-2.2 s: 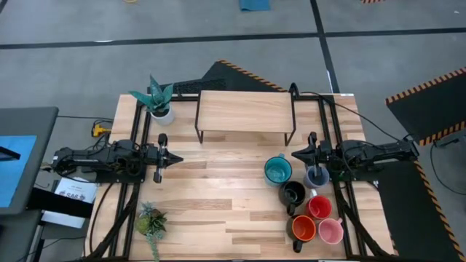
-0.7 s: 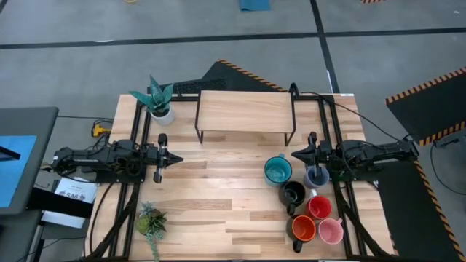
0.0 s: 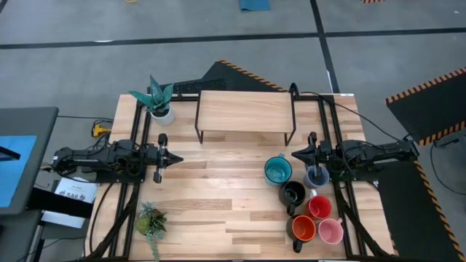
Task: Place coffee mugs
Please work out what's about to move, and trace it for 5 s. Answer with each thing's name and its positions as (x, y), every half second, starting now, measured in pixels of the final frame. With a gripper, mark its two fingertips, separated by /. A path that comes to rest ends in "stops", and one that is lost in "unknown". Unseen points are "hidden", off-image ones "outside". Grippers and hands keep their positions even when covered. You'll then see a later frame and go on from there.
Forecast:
teal mug: (277, 171) (277, 171) (277, 171) (277, 171) (277, 171) (277, 171) (277, 171) (278, 171) (278, 173) (262, 153) (275, 99)
right gripper: (291, 154)/(291, 155) (291, 154)/(291, 155) (292, 153)/(292, 154) (298, 144)/(298, 146) (297, 139)/(297, 141) (286, 148)/(282, 156) (283, 155)/(281, 167) (283, 160)/(281, 171) (283, 164)/(282, 167) (266, 142)/(265, 145) (282, 90)/(279, 93)

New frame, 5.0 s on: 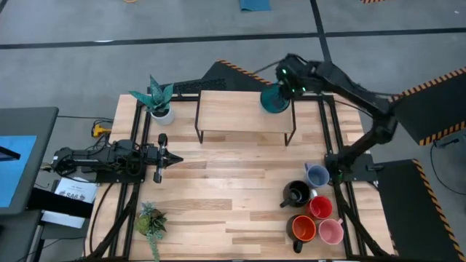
right gripper: (282, 90)/(279, 93) (282, 91)/(278, 94) (281, 89)/(275, 95) (282, 88)/(271, 96) (282, 88)/(271, 97) (285, 86)/(277, 94) (295, 99)/(288, 103) (301, 138)/(292, 140) (298, 183)/(289, 186) (296, 191)/(287, 196) (294, 189)/(286, 197)

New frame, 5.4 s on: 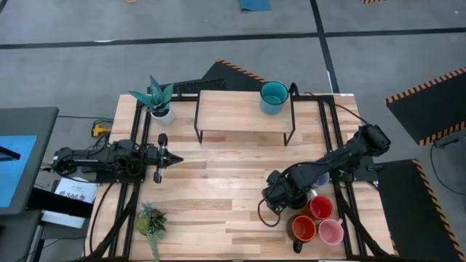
black mug: (294, 196) (294, 195) (293, 193) (290, 189) (286, 173) (282, 150) (277, 127) (275, 126) (273, 126) (273, 122) (274, 121)
right gripper: (292, 188)/(285, 198) (291, 187)/(287, 194) (289, 185)/(287, 190) (286, 183)/(285, 186) (282, 167)/(281, 170) (278, 143)/(277, 145) (274, 118)/(273, 121) (272, 118)/(271, 120) (269, 117)/(269, 120) (269, 114)/(269, 116) (270, 112)/(269, 115)

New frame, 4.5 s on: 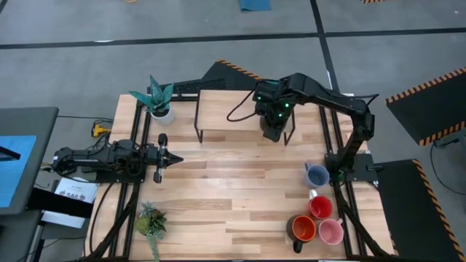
right gripper: (269, 114)/(269, 116) (270, 112)/(269, 115) (270, 111)/(269, 114) (271, 110)/(270, 114) (271, 109)/(270, 114) (272, 107)/(271, 115) (273, 106)/(271, 116) (275, 103)/(272, 114) (280, 98)/(275, 108) (294, 136)/(289, 146) (308, 175)/(303, 183)

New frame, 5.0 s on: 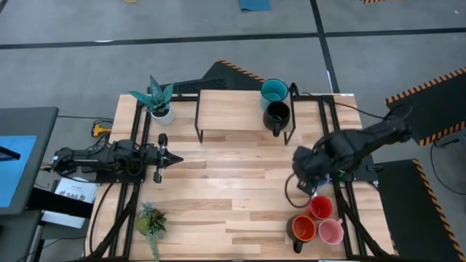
periwinkle blue mug: (316, 176) hidden hidden hidden (271, 180) (236, 136) hidden hidden hidden hidden hidden
right gripper: (308, 175)/(303, 183) (308, 176)/(305, 183) (307, 177)/(308, 182) (298, 176)/(300, 181) (275, 175)/(277, 179) (240, 131)/(240, 134) (237, 100)/(238, 104) (239, 94)/(240, 98) (239, 94)/(240, 99) (239, 91)/(240, 99) (240, 89)/(240, 100)

